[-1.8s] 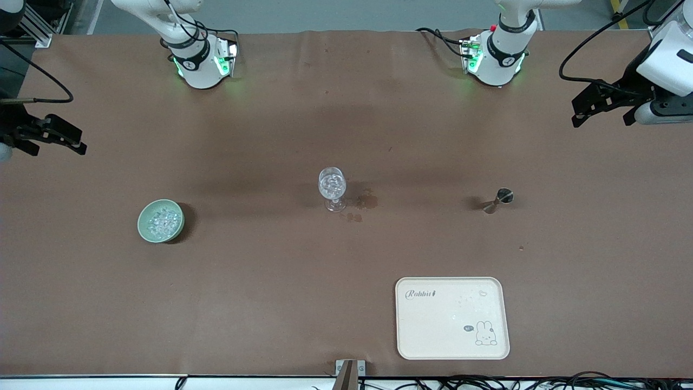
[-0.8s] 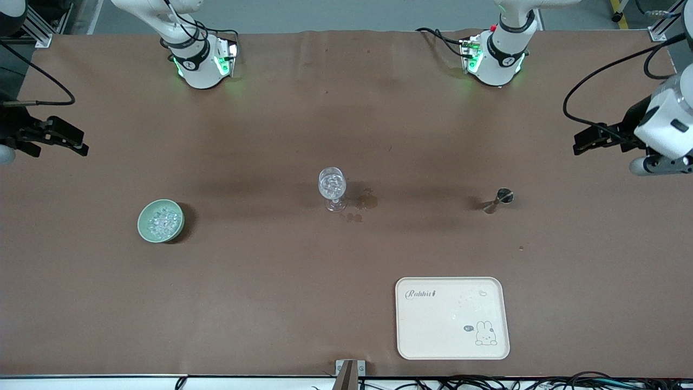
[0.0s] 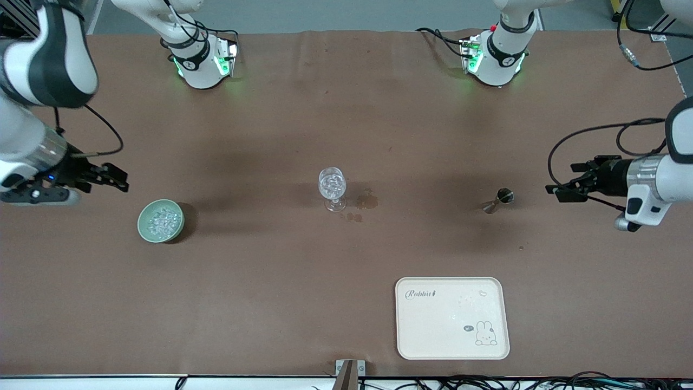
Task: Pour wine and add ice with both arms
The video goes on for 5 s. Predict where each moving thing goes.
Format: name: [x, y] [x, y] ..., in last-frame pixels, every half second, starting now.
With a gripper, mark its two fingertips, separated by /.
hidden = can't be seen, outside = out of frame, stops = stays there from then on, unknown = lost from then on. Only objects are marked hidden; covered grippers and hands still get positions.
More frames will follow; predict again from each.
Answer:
metal jigger: [498, 202] [498, 202] [498, 202] [498, 202] [498, 202] [498, 202] [498, 202] [497, 202] [496, 203] [475, 203] [441, 202]
clear ice cube: [169, 221] [169, 221] [169, 221] [169, 221] [169, 221] [169, 221] [153, 214] [132, 204] [111, 194] [99, 164] [87, 151]
robot's left gripper: [548, 188]/[571, 168] [537, 210]/[550, 187] [520, 219]/[527, 196] [506, 221]/[511, 198] [497, 212]/[502, 192] [493, 207]/[498, 191] [491, 205]/[495, 192] [491, 205]/[493, 195] [491, 204]/[492, 198] [476, 204]/[477, 198] [433, 208]/[435, 202]
robot's right gripper: [88, 188]/[123, 187] [123, 212]/[151, 211] [136, 219]/[158, 220] [144, 222]/[164, 225] [155, 223]/[170, 226] [154, 219]/[168, 222] [158, 220]/[164, 222] [143, 217]/[150, 219] [106, 193]/[114, 194] [103, 152]/[112, 152] [67, 139]/[78, 140]

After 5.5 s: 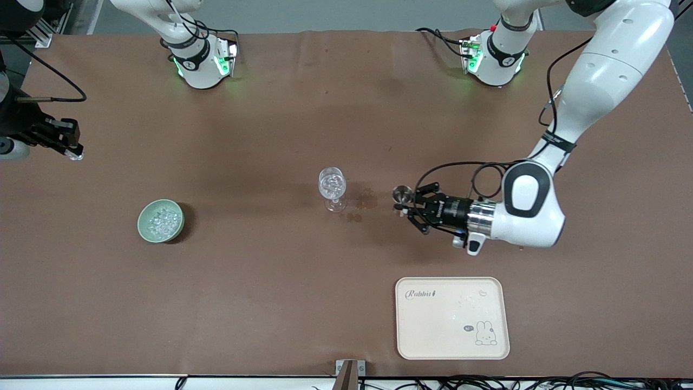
metal jigger: [400, 200] [366, 189] [353, 184] [350, 181] [348, 181] [347, 182] [346, 183] [346, 183] [346, 182] [346, 182] [357, 190]
clear ice cube: [76, 156] [77, 158] [79, 158] [81, 157] [81, 156] [81, 156] [82, 156] [82, 156] [82, 156] [82, 156] [95, 159]
robot's left gripper: [394, 206]/[396, 199] [361, 194]/[363, 186] [355, 192]/[357, 185] [353, 189]/[354, 182] [350, 189]/[352, 182] [350, 190]/[351, 183] [352, 193]/[353, 186] [349, 190]/[350, 184] stops

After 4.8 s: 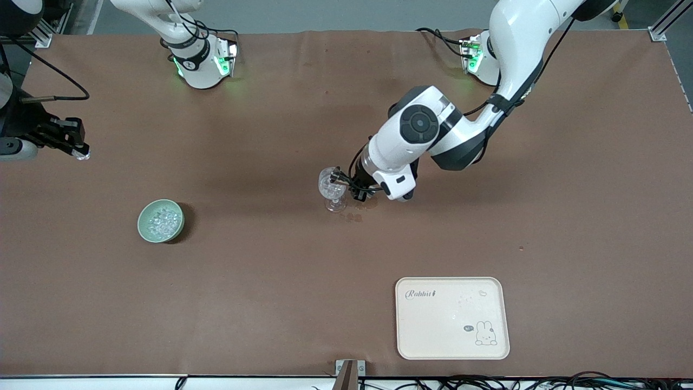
metal jigger: [346, 182] [377, 203] [411, 229] [461, 275] [482, 299] stops
clear ice cube: [82, 156] [118, 164] [163, 171] [260, 178] [323, 179] [338, 182] [336, 182] stops
robot's left gripper: [351, 189]/[353, 182] [358, 188]/[359, 181] [415, 236]/[415, 227] [463, 281]/[461, 273] [483, 308]/[479, 301] [479, 312]/[476, 304] [475, 309]/[471, 302] [476, 313]/[468, 296] [488, 317]/[476, 288] [510, 295]/[510, 265] [511, 277]/[528, 252]
robot's right gripper: [76, 151]/[86, 150] [80, 152]/[90, 152] [159, 168]/[169, 168] [252, 176]/[262, 177] [306, 185]/[315, 185] [326, 179]/[334, 178] [327, 174]/[335, 173] [326, 172]/[334, 171] [318, 171]/[341, 170] [276, 190]/[310, 192] [183, 182]/[217, 188]

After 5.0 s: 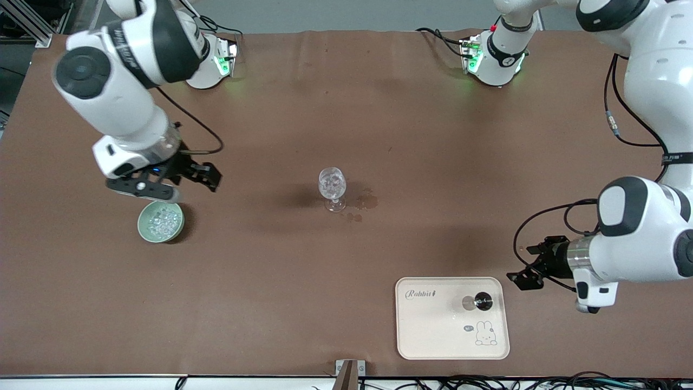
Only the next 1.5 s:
robot's left gripper: [510, 276]/[528, 252] [526, 252]/[560, 240] [551, 223]/[596, 216] [568, 165]/[613, 161]
robot's right gripper: [178, 181]/[212, 187] [112, 168]/[145, 173] [66, 144]/[104, 150] [46, 132]/[90, 135]

